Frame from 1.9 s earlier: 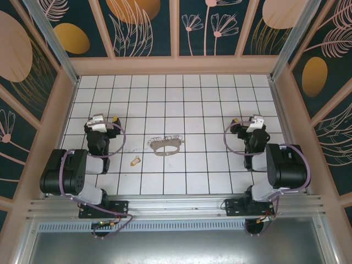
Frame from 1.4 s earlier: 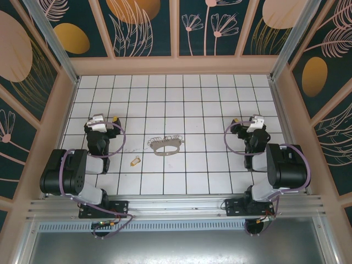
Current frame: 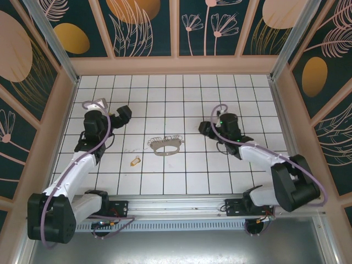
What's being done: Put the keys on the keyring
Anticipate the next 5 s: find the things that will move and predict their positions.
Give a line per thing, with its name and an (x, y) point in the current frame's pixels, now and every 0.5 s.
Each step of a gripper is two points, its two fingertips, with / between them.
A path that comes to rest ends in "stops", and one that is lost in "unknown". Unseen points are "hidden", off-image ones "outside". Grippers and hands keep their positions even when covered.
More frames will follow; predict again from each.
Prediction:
metal keyring plate with rings: (166, 146) (166, 146) (166, 146) (166, 146) (166, 146) (166, 146) (166, 145) (166, 145) (166, 145) (170, 129) (175, 113)
robot's left gripper: (111, 114)/(126, 108) (147, 128)/(161, 123) (161, 133)/(174, 129) (162, 129)/(175, 125) (160, 129)/(174, 126) (159, 129)/(174, 126) (159, 129)/(174, 126) (159, 129)/(174, 126) (160, 126)/(175, 124) (162, 104)/(177, 106) (168, 96)/(173, 98)
robot's right gripper: (202, 125)/(210, 128) (186, 139)/(192, 140) (186, 143)/(192, 144) (179, 141)/(183, 141) (182, 136)/(187, 137) (183, 144)/(188, 143) (180, 142)/(184, 141) (179, 140)/(181, 139) (181, 137)/(181, 137) (187, 110)/(187, 110) (185, 100)/(185, 100)

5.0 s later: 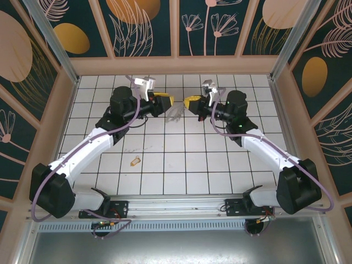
metal keyring plate with rings: (175, 113) (179, 115) (180, 116) (179, 115) (182, 115) (186, 112) (190, 109) (187, 108) stops
robot's left gripper: (168, 96)/(173, 98) (176, 99)/(178, 101) (178, 96)/(180, 99) (180, 97)/(181, 99) (181, 100)/(181, 100) (183, 97)/(183, 97) (185, 98)/(185, 98) stops
robot's right gripper: (185, 100)/(185, 100) (183, 98)/(183, 98) (183, 98)/(183, 98) (183, 99)/(183, 99) (183, 98)/(183, 98) (185, 97)/(187, 94) (199, 96)/(203, 92) (200, 103)/(202, 100) (195, 106)/(197, 103) (194, 99)/(196, 95) (190, 97)/(192, 94)

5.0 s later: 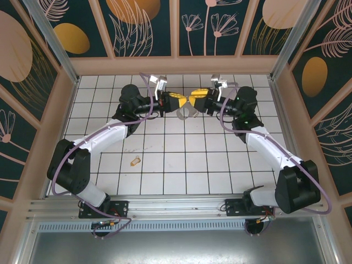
metal keyring plate with rings: (187, 108) (187, 108) (185, 109) (183, 110) (187, 105) (191, 101) (189, 101) (186, 102) (185, 102) stops
robot's left gripper: (185, 99)/(185, 99) (185, 99)/(185, 99) (185, 98)/(185, 98) (175, 83)/(182, 89) (177, 86)/(179, 89) (180, 87)/(180, 88) (179, 85)/(179, 86) (181, 85)/(180, 87) (182, 86)/(181, 88) (178, 83)/(178, 88) (180, 83)/(181, 87)
robot's right gripper: (190, 97)/(192, 94) (189, 97)/(190, 95) (188, 95)/(188, 95) (189, 92)/(189, 92) (192, 89)/(192, 89) (192, 83)/(192, 83) (191, 83)/(191, 83) (188, 85)/(188, 85) stops

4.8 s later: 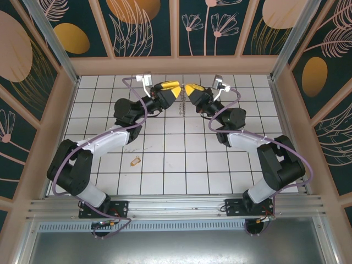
metal keyring plate with rings: (183, 101) (183, 102) (184, 106) (186, 110) (187, 110) (187, 109) (186, 107) (185, 106) (180, 105) (180, 104) (180, 99)
robot's left gripper: (178, 83)/(180, 88) (181, 84)/(182, 86) (184, 87)/(184, 87) (189, 87)/(189, 88) (190, 92)/(190, 92) (190, 91)/(190, 91) (190, 90)/(190, 91) (184, 85)/(184, 85) (180, 84)/(180, 84) (182, 84)/(182, 85) (178, 77)/(178, 77)
robot's right gripper: (187, 85)/(187, 85) (185, 86)/(185, 86) (198, 86)/(199, 82) (194, 94)/(197, 90) (195, 96)/(197, 91) (194, 95)/(196, 91) (193, 95)/(195, 91) (203, 94)/(206, 91) (202, 91)/(204, 89) (199, 91)/(200, 88) (192, 88)/(192, 85)

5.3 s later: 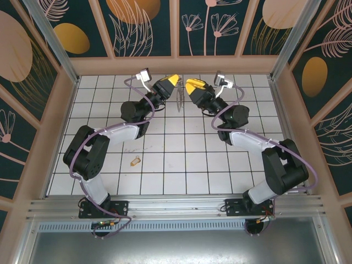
metal keyring plate with rings: (180, 95) (179, 96) (178, 97) (179, 96) (180, 94) (181, 95) (180, 99) (179, 103) (183, 104) (185, 104) (180, 106)
robot's left gripper: (177, 76)/(177, 76) (176, 76)/(176, 76) (177, 76)/(177, 76) (177, 76)/(177, 76) (176, 76)/(176, 77) (174, 71)/(179, 78) (181, 85)/(183, 91) (183, 86)/(185, 90) (184, 86)/(184, 89) (184, 88)/(184, 88) (181, 91)/(181, 91)
robot's right gripper: (188, 83)/(188, 80) (185, 80)/(185, 78) (182, 79)/(182, 77) (181, 78)/(181, 76) (179, 79)/(179, 79) (192, 77)/(192, 77) (189, 83)/(189, 83) (186, 86)/(186, 86) (186, 86)/(186, 86) (186, 86)/(186, 86) (199, 81)/(203, 77)

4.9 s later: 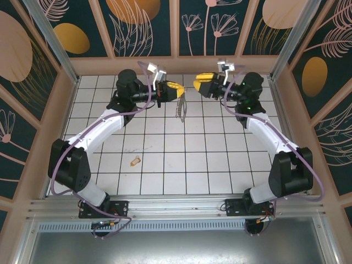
metal keyring plate with rings: (181, 106) (172, 105) (177, 101) (168, 93) (158, 78) (149, 71) (147, 69) (148, 70) (152, 73) (159, 81) (167, 88)
key with yellow tag: (135, 161) (135, 161) (135, 161) (135, 161) (135, 161) (135, 161) (135, 162) (135, 162) (146, 153) (172, 128) (198, 104)
robot's left gripper: (183, 89)/(183, 89) (175, 88)/(175, 88) (172, 87)/(172, 87) (167, 78)/(167, 78) (154, 57)/(154, 57) (140, 51)/(140, 51) (141, 51)/(141, 51) (141, 52)/(142, 52) (142, 52)/(142, 52) (148, 55)/(149, 55) (165, 73)/(165, 73)
robot's right gripper: (194, 82)/(196, 77) (204, 96)/(208, 95) (201, 107)/(205, 107) (184, 122)/(189, 121) (154, 147)/(160, 144) (138, 153)/(143, 149) (136, 159)/(140, 155) (136, 159)/(138, 157) (144, 158)/(144, 158) (178, 117)/(178, 117) (202, 97)/(202, 97)

